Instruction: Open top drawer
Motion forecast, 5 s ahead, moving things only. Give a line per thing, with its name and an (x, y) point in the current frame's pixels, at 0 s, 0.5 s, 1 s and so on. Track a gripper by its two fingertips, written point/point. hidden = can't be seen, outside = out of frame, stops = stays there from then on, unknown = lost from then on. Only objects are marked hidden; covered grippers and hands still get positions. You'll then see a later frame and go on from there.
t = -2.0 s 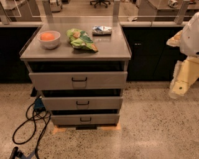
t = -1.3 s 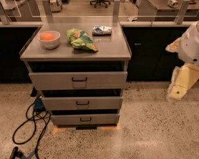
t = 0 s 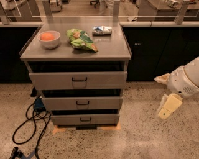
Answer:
robot gripper with yellow fingers: (155, 79)/(160, 118) (134, 72)/(135, 115) (126, 68)/(125, 113) (113, 72)/(107, 118) (104, 71)/(97, 115) (104, 69)/(95, 110) (108, 66)/(97, 102) (111, 69)/(101, 101) (111, 70)/(101, 100) (108, 70)/(98, 97) (107, 71)/(97, 95)

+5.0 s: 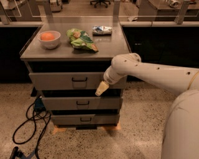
gray drawer with black handle: (78, 78) (78, 78) (78, 78) (78, 79) (78, 80) (78, 81) (78, 82) (78, 82) (77, 83) (77, 84) (77, 85)
robot gripper with yellow fingers: (107, 71)/(97, 95) (106, 71)/(97, 93) (106, 71)/(97, 92) (105, 75)/(101, 85) (104, 78)/(102, 83) (104, 79)/(102, 84) (103, 79)/(101, 85) (103, 80)/(101, 86) (103, 81)/(101, 87) (104, 83)/(101, 88) (104, 84)/(102, 90)

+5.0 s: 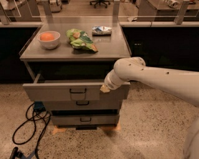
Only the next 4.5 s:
gray drawer with black handle: (77, 85) (77, 88) (76, 90) (76, 92) (75, 94) (75, 96) (75, 97) stops
robot gripper with yellow fingers: (104, 84)/(102, 90) (104, 88)/(102, 95) (104, 91)/(102, 98) (105, 94)/(102, 102) (105, 98)/(102, 105) (105, 101)/(102, 109) (106, 103)/(103, 111) (106, 103)/(103, 112) (106, 106)/(103, 114) (106, 106)/(103, 114)

